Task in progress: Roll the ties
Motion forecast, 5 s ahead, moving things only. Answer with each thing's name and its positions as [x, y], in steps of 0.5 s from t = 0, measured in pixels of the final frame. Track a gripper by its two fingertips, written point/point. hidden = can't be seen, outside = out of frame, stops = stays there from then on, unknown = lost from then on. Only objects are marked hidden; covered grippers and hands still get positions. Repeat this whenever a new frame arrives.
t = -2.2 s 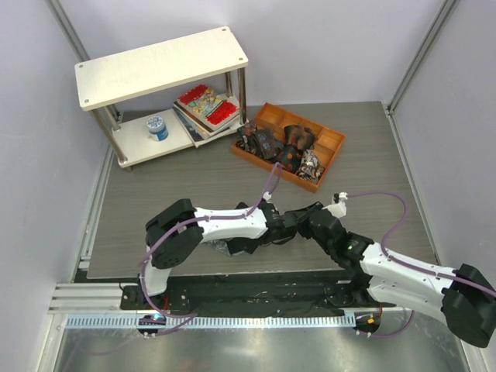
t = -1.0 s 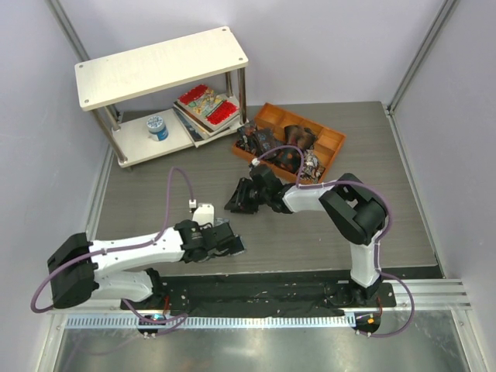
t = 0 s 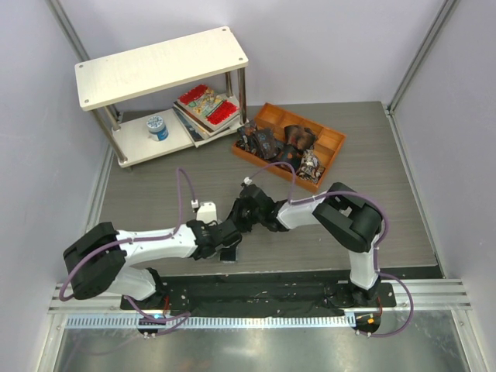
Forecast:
blue-grey patterned tie: [227, 242] [225, 242] [224, 242] [223, 242] [219, 247] stops
robot's left gripper: [207, 246]/[207, 246] [207, 246]/[207, 245] [202, 253]/[204, 252] [200, 254]/[200, 254] [203, 251]/[203, 251] [201, 253]/[201, 253] [194, 251]/[196, 250] [190, 243]/[204, 239] [192, 239]/[207, 233] [199, 242]/[210, 236] [204, 243]/[213, 236]
robot's right gripper: [222, 229]/[222, 229] [218, 229]/[222, 231] [229, 229]/[232, 230] [232, 228]/[232, 228] [219, 239]/[219, 240] [224, 239]/[225, 239] [228, 226]/[229, 226] [211, 230]/[212, 230] [215, 238]/[216, 238] stops

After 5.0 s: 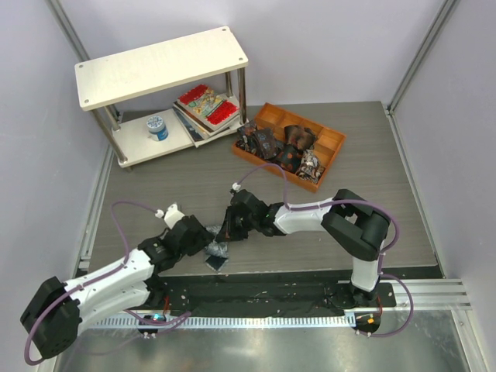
blue-grey patterned tie: [216, 247] [215, 246] [217, 246] [220, 240] [224, 228] [258, 185] [300, 141] [323, 134] [322, 142] stops
robot's left gripper: [203, 243]/[212, 237] [212, 236]/[213, 236] [213, 236]/[214, 235] [214, 234]/[214, 234] [222, 217]/[223, 217] [254, 176]/[255, 175] [299, 129]/[300, 128] [321, 126]/[322, 126] [320, 132]/[320, 132] [318, 141]/[319, 140] [316, 143]/[324, 141]
robot's right gripper: [218, 239]/[218, 240] [218, 239]/[219, 239] [238, 218]/[245, 221] [265, 203]/[272, 208] [289, 194]/[295, 200] [325, 193]/[330, 202] [345, 195]/[348, 205] [350, 196]/[353, 206] stops

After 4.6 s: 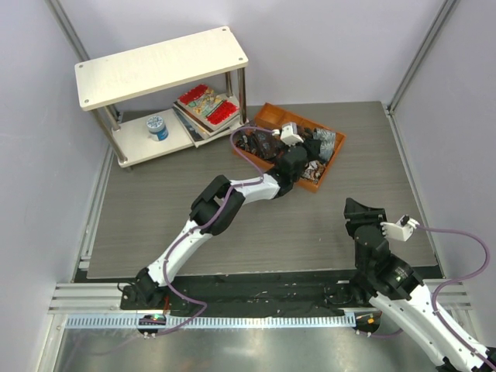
robot's left gripper: [318, 142]/[320, 141] [316, 144]/[324, 141] [314, 144]/[329, 141] [310, 141]/[326, 137] [313, 132]/[322, 131] [328, 140]/[332, 141] [314, 156]/[318, 157] [315, 158]/[319, 158] [317, 144]/[322, 145] [279, 154]/[285, 155] [196, 175]/[210, 174]
robot's right gripper: [349, 199]/[352, 209] [350, 199]/[353, 209] [350, 200]/[353, 209] [351, 201]/[354, 210] [351, 201]/[354, 210] [352, 201]/[354, 211] [351, 202]/[353, 211] [351, 202]/[353, 211] [350, 202]/[352, 211] [345, 203]/[348, 210] [324, 196]/[332, 209]

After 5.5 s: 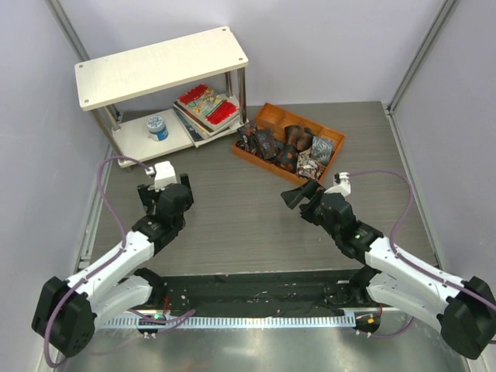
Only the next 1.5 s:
robot's left gripper: [151, 194]/[179, 186] [138, 195]/[162, 185] [153, 186]/[177, 182] [153, 182]/[178, 179]
robot's right gripper: [284, 194]/[301, 205] [271, 197]/[288, 205] [270, 193]/[286, 201] [269, 194]/[286, 201]

